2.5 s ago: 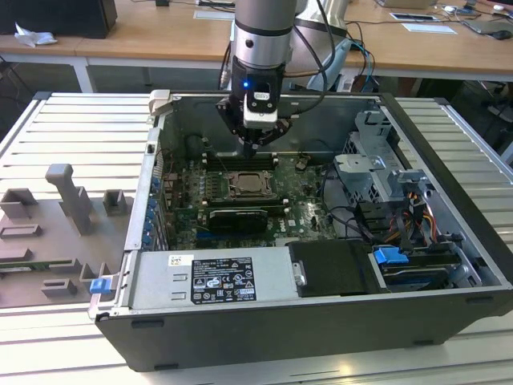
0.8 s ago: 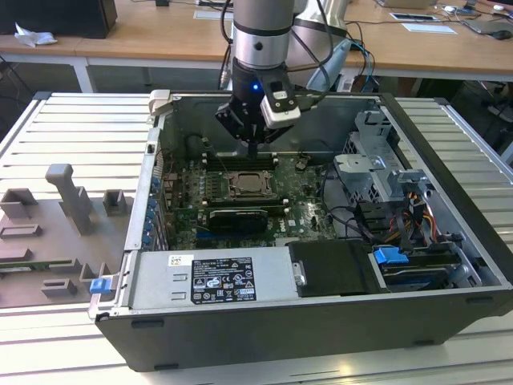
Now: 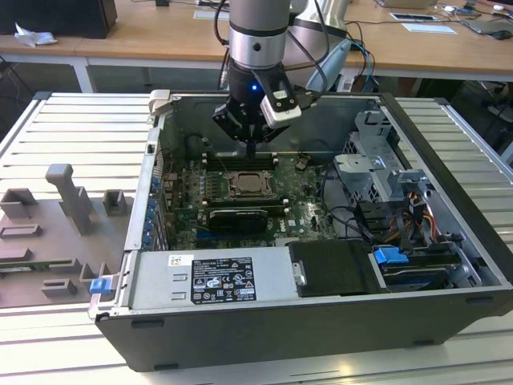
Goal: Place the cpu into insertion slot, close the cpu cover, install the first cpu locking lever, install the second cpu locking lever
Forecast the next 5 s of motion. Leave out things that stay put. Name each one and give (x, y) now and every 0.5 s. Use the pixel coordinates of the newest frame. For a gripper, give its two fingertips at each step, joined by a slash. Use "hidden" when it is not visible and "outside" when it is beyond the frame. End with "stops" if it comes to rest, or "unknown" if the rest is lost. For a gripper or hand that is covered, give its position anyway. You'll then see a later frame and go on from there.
gripper: (250, 158)/(250, 158) (250, 158)/(250, 158) (246, 158)/(245, 158) (240, 158)/(240, 158) (231, 160)/(231, 160) (228, 161)/(228, 161) (216, 162)/(216, 162) (209, 162)/(209, 162) (208, 161)/(208, 161) (208, 159)/(208, 159) (208, 157)/(208, 157)

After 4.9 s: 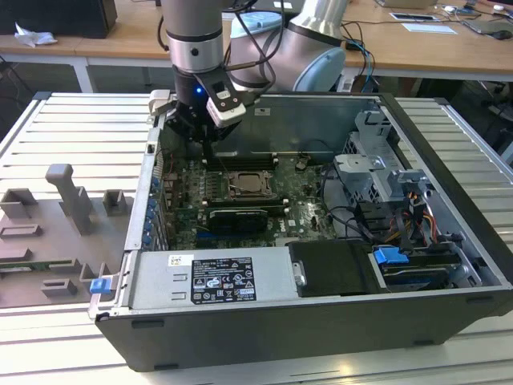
metal cpu locking lever: (221, 163) (222, 162) (223, 162) (224, 161) (230, 162) (236, 163) (242, 165) stops
gripper: (208, 157)/(208, 157) (208, 156)/(208, 156) (208, 154)/(208, 154) (213, 153)/(212, 153) (226, 153)/(226, 153) (240, 154)/(240, 154) (245, 154)/(244, 154) (245, 157)/(244, 157) (245, 160)/(245, 160) (248, 160)/(247, 160) (249, 161)/(249, 161)

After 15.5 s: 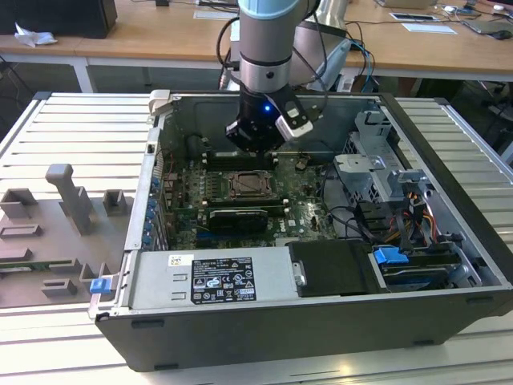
gripper: (259, 163)/(259, 163) (259, 159)/(259, 159) (260, 165)/(260, 165) (260, 167)/(260, 167) (260, 169)/(260, 169) (260, 170)/(260, 170) (260, 173)/(260, 173) (261, 177)/(260, 177) (261, 179)/(261, 179) (261, 181)/(261, 181) (262, 186)/(261, 186)

